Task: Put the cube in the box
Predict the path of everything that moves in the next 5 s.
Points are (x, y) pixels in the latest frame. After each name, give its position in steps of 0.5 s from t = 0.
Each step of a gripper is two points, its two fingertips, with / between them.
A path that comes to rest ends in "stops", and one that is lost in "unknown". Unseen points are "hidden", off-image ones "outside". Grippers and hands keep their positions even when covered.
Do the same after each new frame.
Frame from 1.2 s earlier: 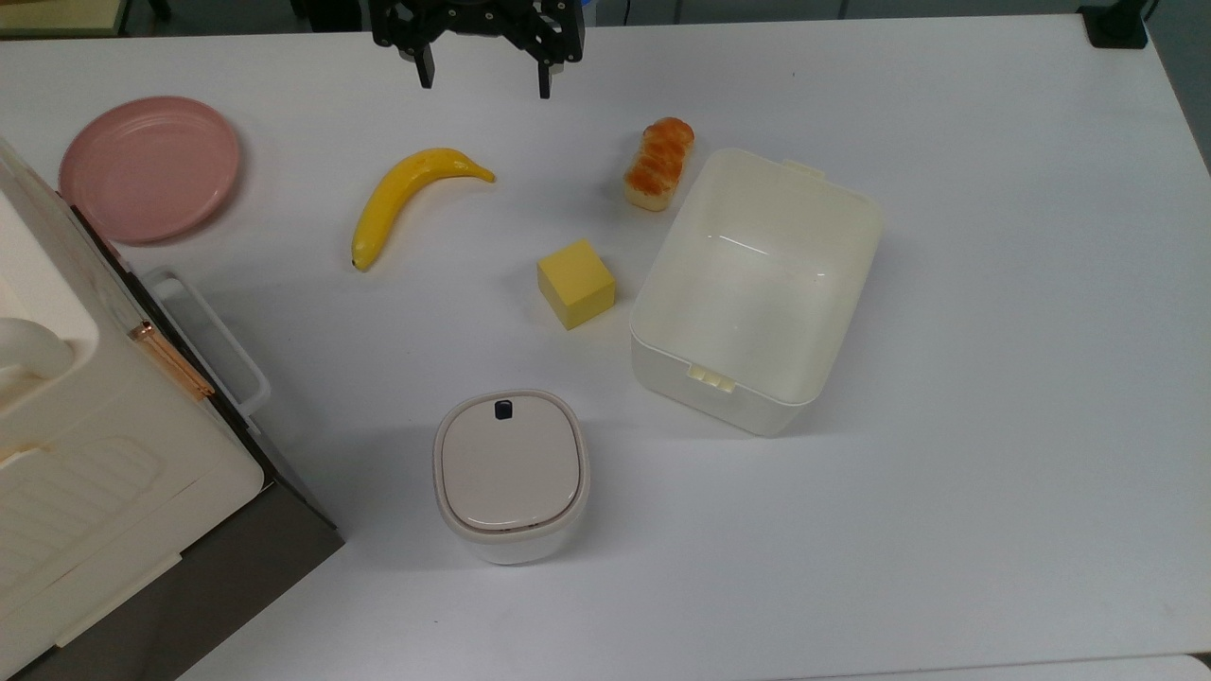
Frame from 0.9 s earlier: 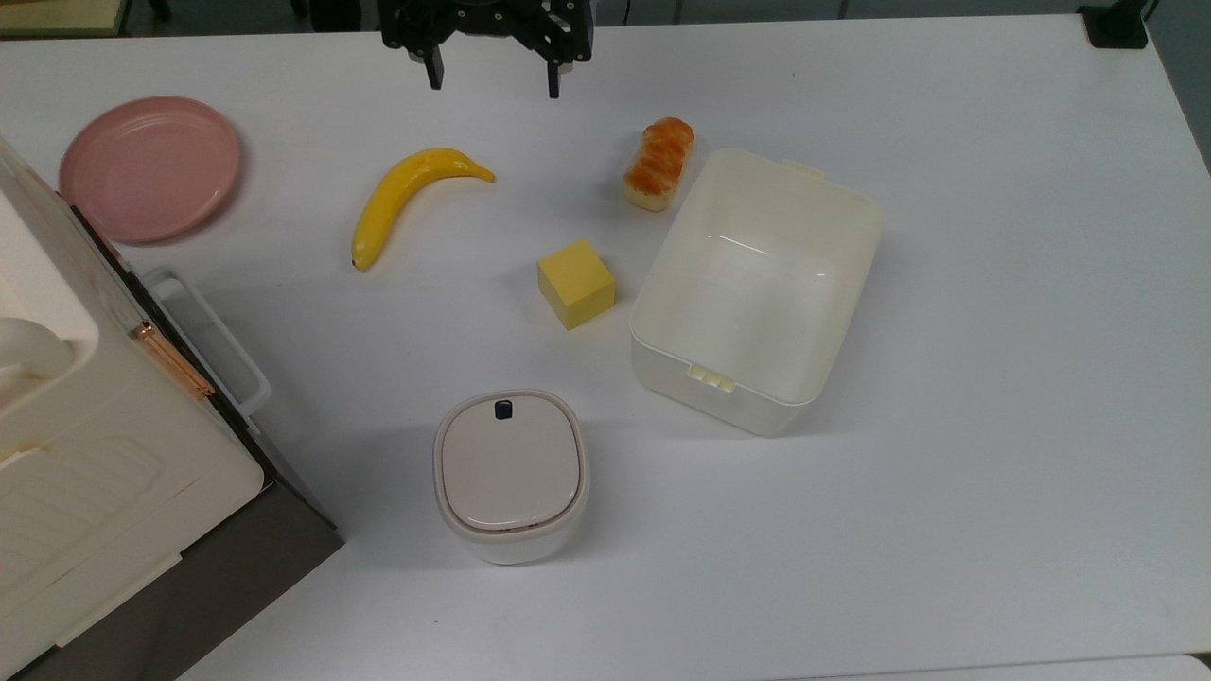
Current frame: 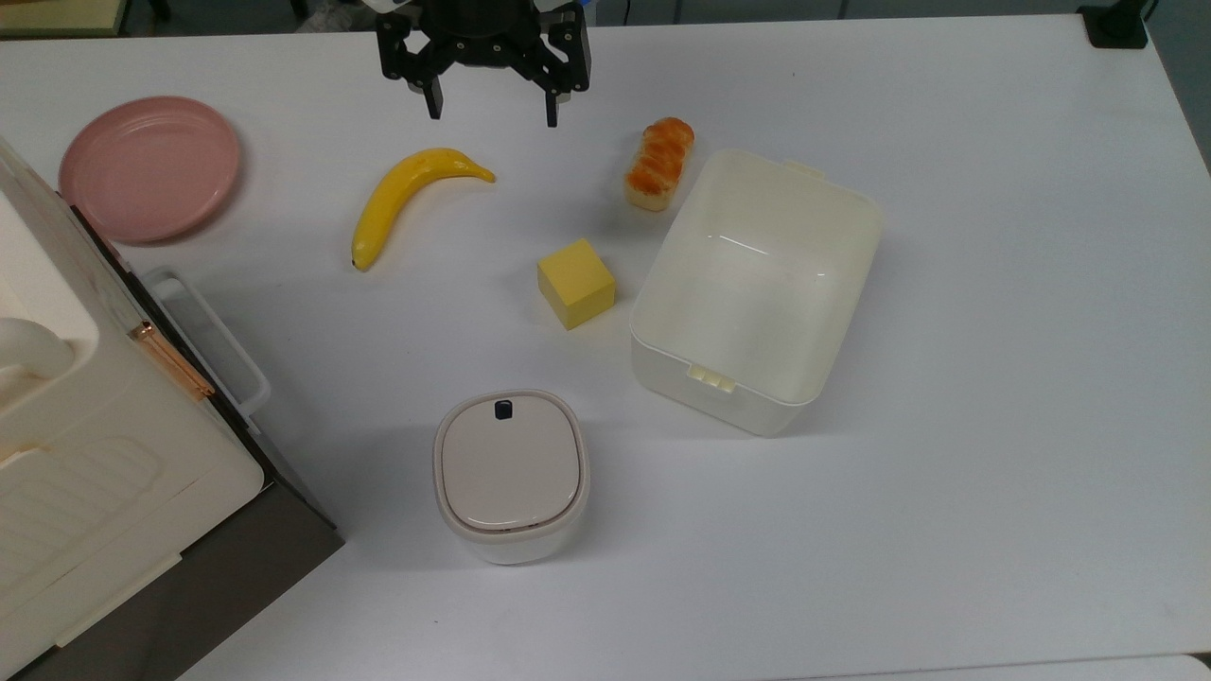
yellow cube: (575, 284) (575, 284) (575, 284) (575, 284) (575, 284) (579, 284) (583, 287) (579, 289) (584, 280) (563, 221) (696, 273)
gripper: (441, 111)/(547, 118) (433, 111)/(541, 113) (444, 128)/(549, 115) (509, 168)/(597, 126) (500, 234)/(576, 194) (511, 282)/(577, 244) (521, 280)/(588, 240) (542, 276)/(604, 236) (560, 271)/(595, 248) (530, 200)/(563, 177) (655, 189)/(706, 162)

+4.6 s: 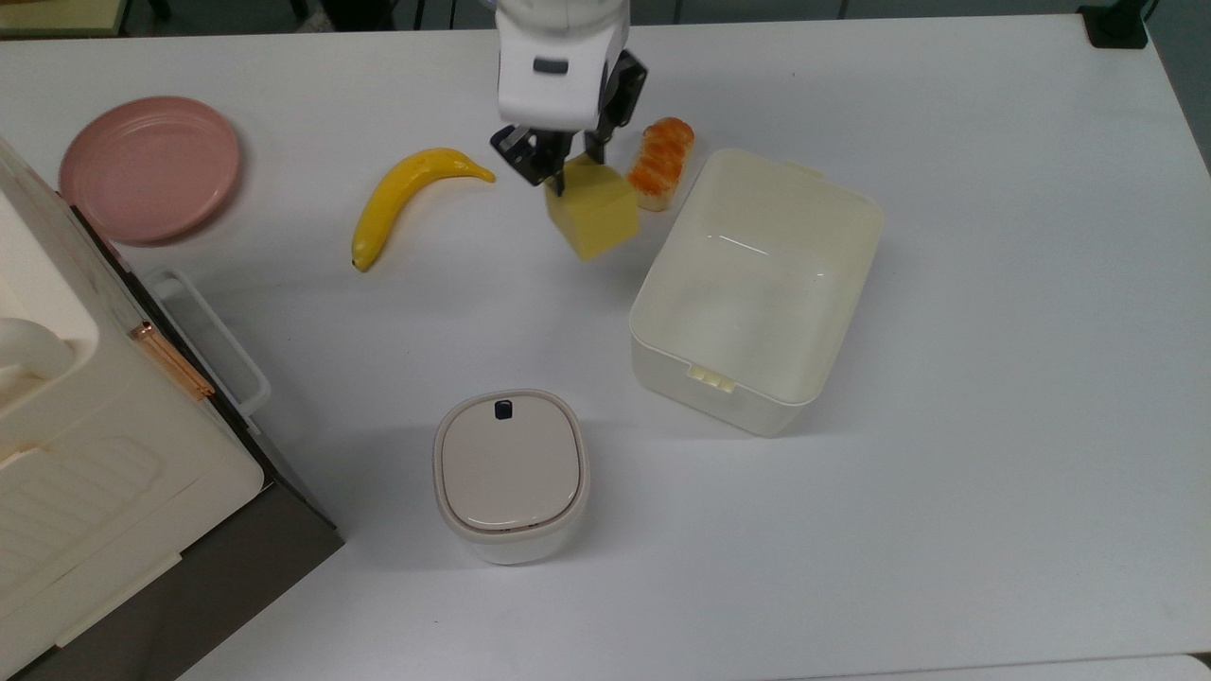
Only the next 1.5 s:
yellow cube: (592, 206) (735, 299) (726, 346) (715, 354)
gripper: (556, 186)/(591, 162) (675, 203)/(747, 167) (625, 176)/(722, 149) (447, 91)/(556, 94)

